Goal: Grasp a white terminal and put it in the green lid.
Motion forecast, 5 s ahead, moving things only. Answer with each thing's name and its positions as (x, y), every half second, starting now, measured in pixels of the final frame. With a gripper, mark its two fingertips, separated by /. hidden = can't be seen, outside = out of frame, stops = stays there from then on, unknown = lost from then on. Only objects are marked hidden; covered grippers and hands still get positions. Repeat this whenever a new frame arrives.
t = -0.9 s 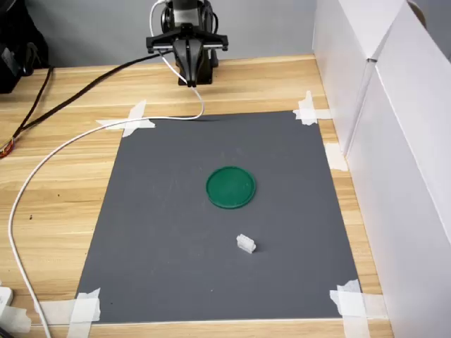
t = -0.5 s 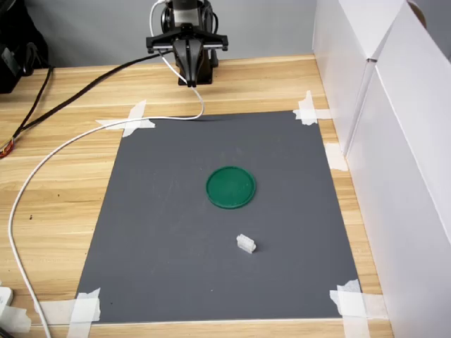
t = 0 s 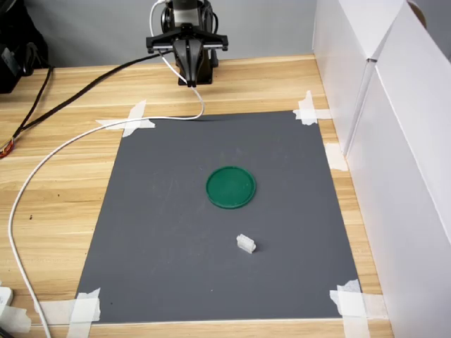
gripper: (195, 90)/(195, 90) (199, 91)/(199, 91) (187, 81)/(187, 81) (192, 100)/(192, 100) (195, 137)/(195, 137) (213, 166)/(213, 166) (230, 171)/(212, 190) (253, 181)/(226, 217) (263, 210)/(240, 245) (254, 219)/(231, 253) (260, 220)/(236, 255)

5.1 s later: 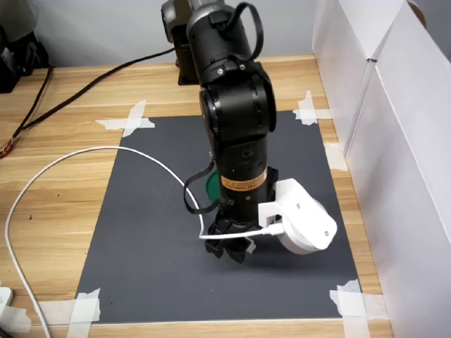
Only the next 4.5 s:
white terminal: (246, 244) (246, 244) (247, 244) (248, 223) (235, 173) (228, 167) (230, 175) (234, 177) stops
gripper: (260, 222)/(236, 257) (258, 227)/(237, 259) (251, 239)/(245, 246) (249, 221)/(245, 226) (235, 164)/(231, 168) (227, 168)/(223, 171) (227, 173)/(225, 177) (240, 164)/(226, 187) (226, 129)/(220, 131) (156, 42)/(156, 42)

